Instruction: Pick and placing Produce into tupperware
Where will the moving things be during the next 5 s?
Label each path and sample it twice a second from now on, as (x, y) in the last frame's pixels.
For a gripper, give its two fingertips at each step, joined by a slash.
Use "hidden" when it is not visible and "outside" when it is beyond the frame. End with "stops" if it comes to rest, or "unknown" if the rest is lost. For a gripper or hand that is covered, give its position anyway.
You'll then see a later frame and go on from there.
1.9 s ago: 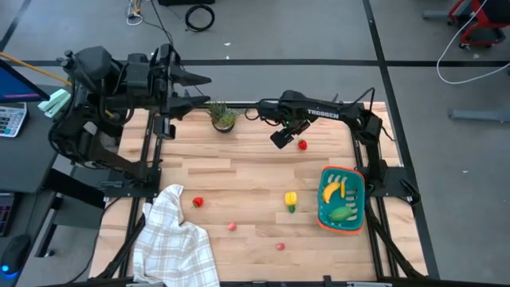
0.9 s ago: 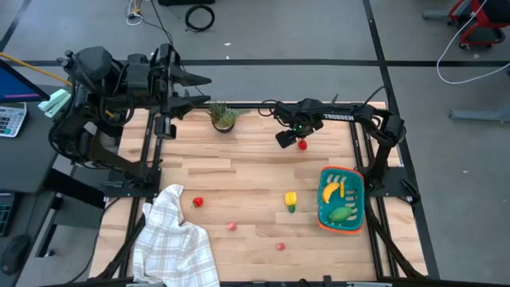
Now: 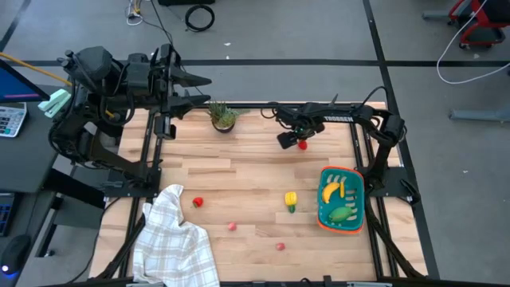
red strawberry: (302, 145) (302, 145) (302, 145) (302, 145) (302, 145) (293, 147) (284, 164) (291, 186) hidden hidden hidden
robot's left gripper: (212, 81)/(211, 96) (212, 83)/(211, 96) (212, 83)/(212, 96) (213, 84)/(212, 97) (213, 85)/(212, 98) (213, 85)/(212, 98) (218, 92)/(217, 104) (230, 98)/(230, 108) (247, 105)/(247, 114) (251, 107)/(251, 115) (251, 107)/(251, 115)
robot's right gripper: (294, 141)/(303, 137) (291, 138)/(300, 134) (295, 141)/(303, 138) (290, 138)/(298, 135) (292, 139)/(300, 136) (293, 139)/(294, 139) (265, 149)/(265, 149) (308, 184)/(308, 184) (331, 191)/(331, 191) (329, 200)/(330, 200) (329, 201)/(332, 199)

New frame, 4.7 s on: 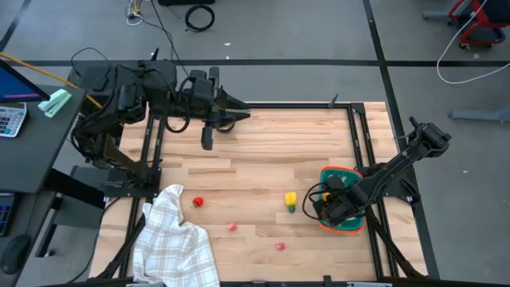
robot's left gripper: (251, 107)/(251, 115) (251, 107)/(251, 115) (239, 129)/(240, 140) (219, 167)/(222, 176) (221, 191)/(228, 198) (227, 204)/(233, 212) (226, 191)/(231, 200) (183, 195)/(191, 200) (186, 203)/(193, 208) stops
robot's right gripper: (330, 200)/(330, 200) (327, 201)/(330, 199) (309, 184)/(312, 181) (303, 166)/(306, 162) (303, 166)/(306, 162) (304, 172)/(306, 168) (307, 180)/(309, 176) (309, 175)/(312, 171) stops

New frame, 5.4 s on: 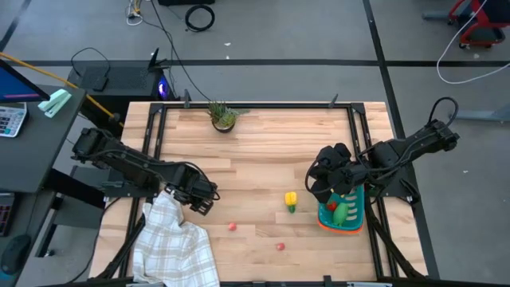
red strawberry: hidden hidden hidden hidden hidden hidden (251, 179) (301, 191) (330, 202) (329, 209) (328, 209)
robot's left gripper: (189, 204)/(196, 208) (189, 204)/(196, 208) (190, 204)/(197, 209) (189, 208)/(193, 211) (189, 208)/(193, 210) (195, 209)/(195, 209) (244, 185)/(244, 185) (318, 176)/(318, 176) (321, 205)/(321, 205) (327, 210)/(327, 211) (327, 210)/(329, 214)
robot's right gripper: (308, 174)/(311, 170) (308, 174)/(311, 170) (308, 174)/(311, 170) (308, 174)/(311, 170) (308, 174)/(311, 170) (308, 174)/(311, 170) (316, 137)/(320, 133) (344, 103)/(348, 99) (340, 112)/(343, 108) (337, 116)/(341, 111) (336, 118)/(340, 113)

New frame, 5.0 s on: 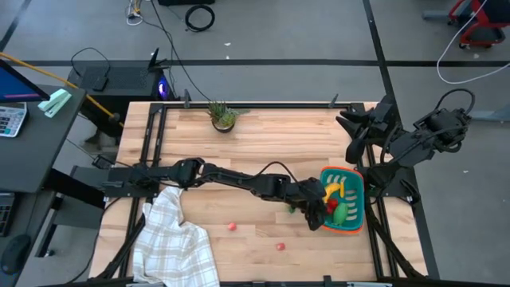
robot's left gripper: (327, 210)/(329, 214) (308, 224)/(310, 228) (276, 220)/(277, 225) (245, 206)/(247, 211) (231, 216)/(233, 222) (227, 224)/(228, 230) (228, 224)/(229, 228) (230, 220)/(231, 224) (231, 218)/(232, 221) (234, 209)/(235, 212) (229, 177)/(229, 179)
robot's right gripper: (336, 118)/(340, 113) (330, 150)/(331, 144) (326, 172)/(326, 166) (313, 182)/(310, 169) (312, 192)/(300, 185) (300, 199)/(288, 195) (296, 200)/(284, 197) (296, 198)/(284, 196) (290, 193)/(278, 189) (269, 194)/(275, 182) (273, 194)/(284, 189)

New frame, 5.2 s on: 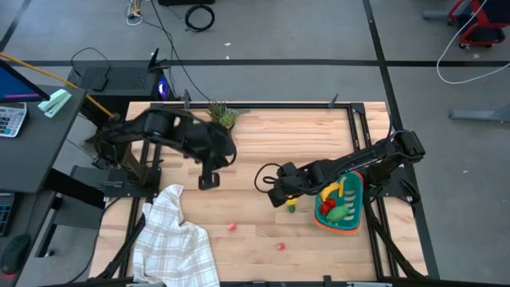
red strawberry: (330, 203) (330, 203) (330, 203) (329, 200) (332, 199) (332, 199) (332, 199) (333, 199) (336, 200) stops
red strawberry: (324, 209) (324, 209) (324, 209) (323, 208) (323, 209) (323, 209) (323, 209) (324, 209) (329, 209) (333, 209) (338, 210)
yellow toy corn with green stem: (291, 202) (291, 202) (291, 202) (291, 202) (291, 202) (291, 202) (291, 202) (292, 203) (296, 207) (299, 209) (298, 211)
teal and orange basket: (339, 199) (339, 199) (338, 198) (338, 198) (339, 198) (339, 199) (339, 199) (340, 199) (345, 199) (348, 197) (351, 199)
green toy vegetable: (337, 214) (337, 214) (338, 213) (335, 211) (336, 212) (337, 213) (337, 213) (338, 213) (341, 212) (345, 211) (351, 211)
robot's left gripper: (227, 164)/(227, 167) (228, 143)/(228, 145) (227, 136)/(227, 138) stops
robot's right gripper: (276, 193)/(287, 187) (282, 198)/(297, 193) (289, 200)/(305, 199) (284, 199)/(299, 198) (278, 201)/(293, 200) (268, 189)/(283, 189) (274, 191)/(289, 191) (274, 194)/(288, 194) (277, 196)/(291, 196) (284, 199)/(299, 197) (289, 205)/(305, 204)

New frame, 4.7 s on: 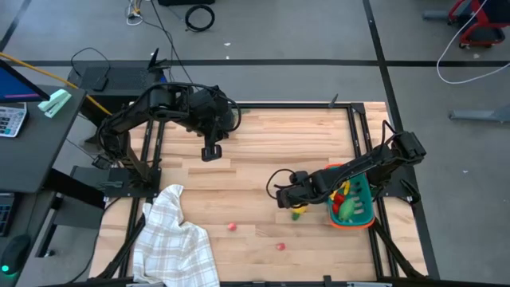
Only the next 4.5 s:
yellow toy corn with green stem: (299, 210) (297, 212) (296, 214) hidden hidden (287, 208) stops
robot's right gripper: (286, 200)/(302, 198) (290, 208)/(306, 208) (285, 218)/(301, 218) (278, 215)/(291, 209) (285, 209)/(296, 199) (290, 214)/(295, 200) (287, 214)/(292, 200) stops

